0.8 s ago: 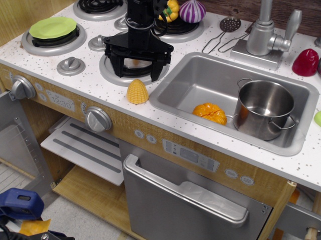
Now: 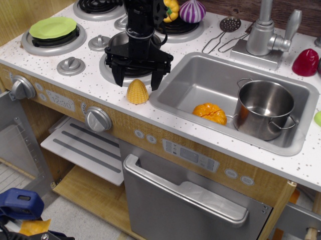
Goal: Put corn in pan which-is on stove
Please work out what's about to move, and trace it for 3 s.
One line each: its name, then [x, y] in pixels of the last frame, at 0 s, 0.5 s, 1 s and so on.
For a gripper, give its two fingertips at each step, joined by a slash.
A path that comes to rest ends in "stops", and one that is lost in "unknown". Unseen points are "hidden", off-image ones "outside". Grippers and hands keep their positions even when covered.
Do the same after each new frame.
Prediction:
yellow toy corn: [137, 92] [136, 92] [130, 86] [126, 59] [126, 34] [134, 42] [142, 52]
black robot gripper: [120, 86]/[154, 91] [121, 91]/[149, 94] [120, 85]/[141, 88] [116, 56]/[138, 62] [116, 31]/[137, 38] [118, 33]/[141, 40] [120, 37]/[146, 45]

